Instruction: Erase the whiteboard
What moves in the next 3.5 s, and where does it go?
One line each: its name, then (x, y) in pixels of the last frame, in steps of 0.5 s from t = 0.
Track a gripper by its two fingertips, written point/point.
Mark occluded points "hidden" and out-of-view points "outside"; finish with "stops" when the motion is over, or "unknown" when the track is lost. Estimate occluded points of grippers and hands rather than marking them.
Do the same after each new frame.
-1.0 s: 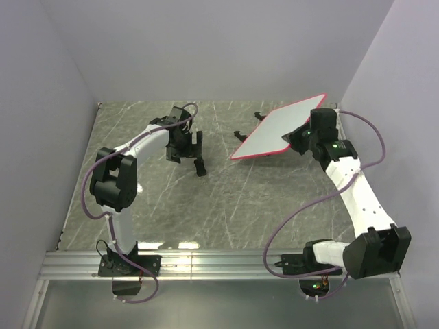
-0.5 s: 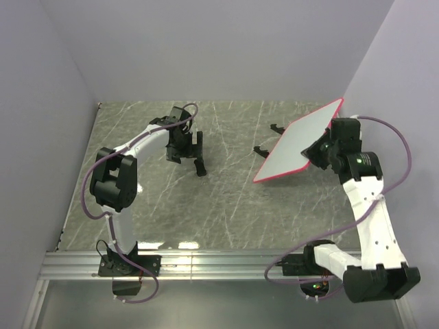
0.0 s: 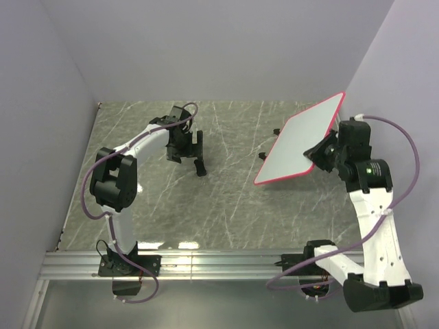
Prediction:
red-framed whiteboard: (299, 141) (302, 129) (298, 134) (293, 139) (289, 141) stops
robot's left gripper: (182, 162)/(202, 160) (181, 164)/(201, 162) (180, 164)/(201, 162) (178, 163)/(198, 161) (177, 162)/(198, 160) (179, 158)/(199, 155) (191, 140)/(211, 136) (208, 124)/(225, 118)
robot's right gripper: (307, 153)/(307, 153) (307, 140)/(307, 140) (300, 149)/(300, 149) (300, 149)/(300, 149) (279, 161)/(293, 173) (297, 132)/(317, 146) (306, 145)/(327, 159) (300, 149)/(321, 162)

